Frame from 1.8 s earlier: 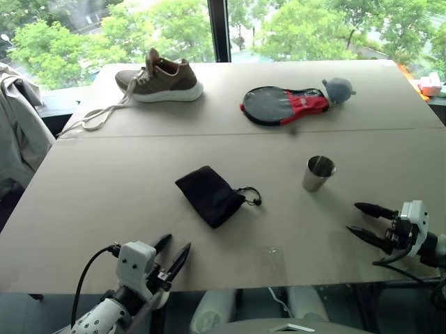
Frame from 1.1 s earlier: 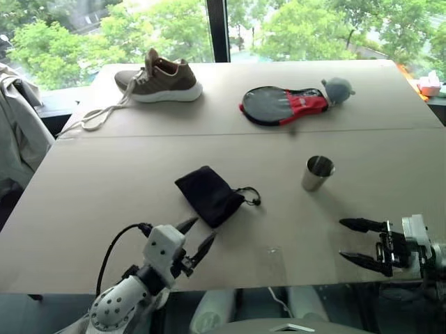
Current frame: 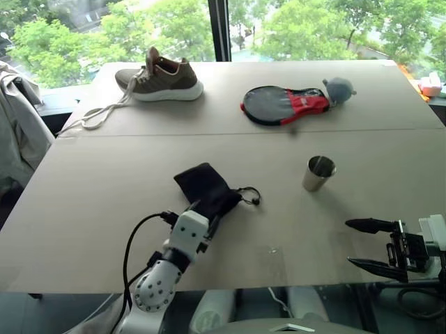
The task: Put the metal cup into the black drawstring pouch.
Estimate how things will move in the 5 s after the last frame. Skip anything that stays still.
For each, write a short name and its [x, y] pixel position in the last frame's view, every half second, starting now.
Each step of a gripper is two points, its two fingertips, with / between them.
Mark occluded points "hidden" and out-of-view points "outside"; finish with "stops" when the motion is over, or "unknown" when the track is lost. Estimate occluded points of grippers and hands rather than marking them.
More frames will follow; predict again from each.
black drawstring pouch: [208, 193] [205, 186] [206, 173] [221, 161] [238, 149] [242, 141] [232, 130] [233, 131] [233, 133] [231, 126] [236, 130]
metal cup: [318, 174] [318, 174] [320, 174] [327, 179] [298, 153] [268, 150] [257, 137] [255, 137] [249, 141] hidden hidden
left gripper: [200, 200]/[220, 214] [195, 201]/[203, 207] [193, 186]/[197, 189] [206, 164]/[209, 166] [222, 145]/[225, 148] [237, 140]/[241, 143] [251, 146]/[254, 148] [259, 139]/[262, 141] [254, 134]/[259, 136] [253, 139]/[256, 142] [256, 137]/[259, 140]
right gripper: [345, 223]/[347, 259] [343, 198]/[339, 230] [337, 151]/[321, 175] [324, 175]/[317, 186] [290, 154]/[283, 163] [259, 153]/[253, 162] [249, 137]/[245, 146] [257, 137]/[252, 145] [246, 148]/[241, 158] [241, 132]/[237, 141] [245, 132]/[241, 140]

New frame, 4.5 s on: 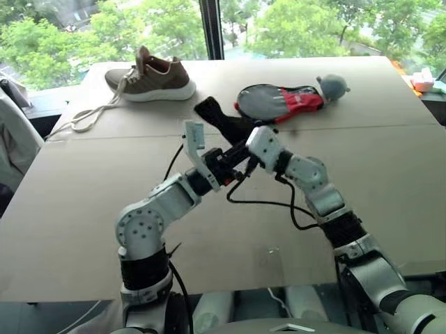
black drawstring pouch: [231, 126] [236, 130] [246, 140] [240, 136] [233, 130] [232, 130] [233, 128] [233, 137] [233, 149] [233, 161] [229, 151]
metal cup: hidden hidden [268, 138] [265, 142] [264, 143] [263, 138] [259, 139] [255, 145] [252, 153] [249, 161] hidden
left gripper: [253, 139]/[256, 142] [256, 137]/[259, 140] [254, 131]/[258, 134] [251, 119]/[255, 122] [252, 118]/[256, 121] [257, 127]/[261, 130] [264, 129]/[267, 131] [259, 135]/[263, 137] [252, 141]/[255, 143] [245, 148]/[248, 150] [249, 143]/[252, 146]
right gripper: [241, 132]/[237, 141] [245, 132]/[241, 140] [252, 139]/[248, 149] [254, 142]/[248, 161] [256, 139]/[250, 156] [255, 144]/[250, 154] [252, 148]/[247, 163] [251, 151]/[246, 167] [251, 154]/[246, 170] [250, 158]/[247, 172] [245, 154]/[242, 166]

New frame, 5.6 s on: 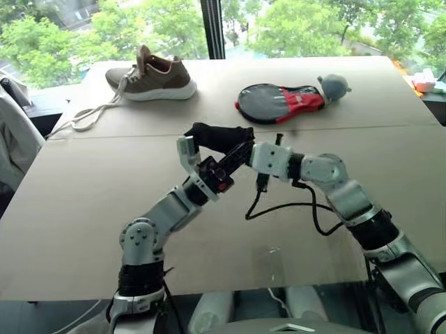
black drawstring pouch: [223, 140] [238, 153] [242, 153] [241, 138] [244, 133] [252, 133] [260, 132] [266, 124] [260, 127] [259, 127] [242, 141]
left gripper: [250, 141]/[254, 143] [245, 142]/[249, 144] [239, 137]/[243, 139] [236, 119]/[240, 121] [233, 112]/[238, 114] [233, 117]/[237, 118] [233, 122]/[237, 122] [238, 114]/[246, 119] [241, 84]/[259, 102] [248, 70]/[268, 95] [267, 79]/[275, 88]
right gripper: [236, 150]/[233, 157] [252, 159]/[246, 177] [267, 163]/[261, 183] [269, 148]/[261, 167] [277, 120]/[268, 134] [286, 79]/[279, 90] [296, 39]/[291, 47] [286, 19]/[282, 26] [267, 23]/[263, 31] [251, 27]/[249, 36] [247, 38]/[245, 46]

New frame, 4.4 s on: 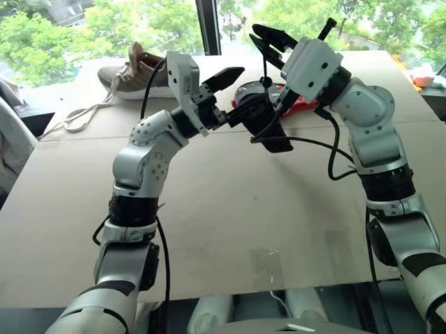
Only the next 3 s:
black drawstring pouch: [263, 124] [246, 138] [243, 142] [241, 140] [279, 126] [271, 154] [268, 190]
left gripper: [244, 68]/[266, 97] [263, 77]/[273, 90] [264, 97]/[268, 102] [255, 106]/[260, 113] [237, 120]/[247, 132] [207, 146]/[222, 160] [186, 187]/[202, 200]
right gripper: [252, 25]/[249, 34] [248, 35]/[246, 44] [256, 16]/[252, 25] outside outside [316, 23]/[291, 48] [334, 119]/[319, 138]

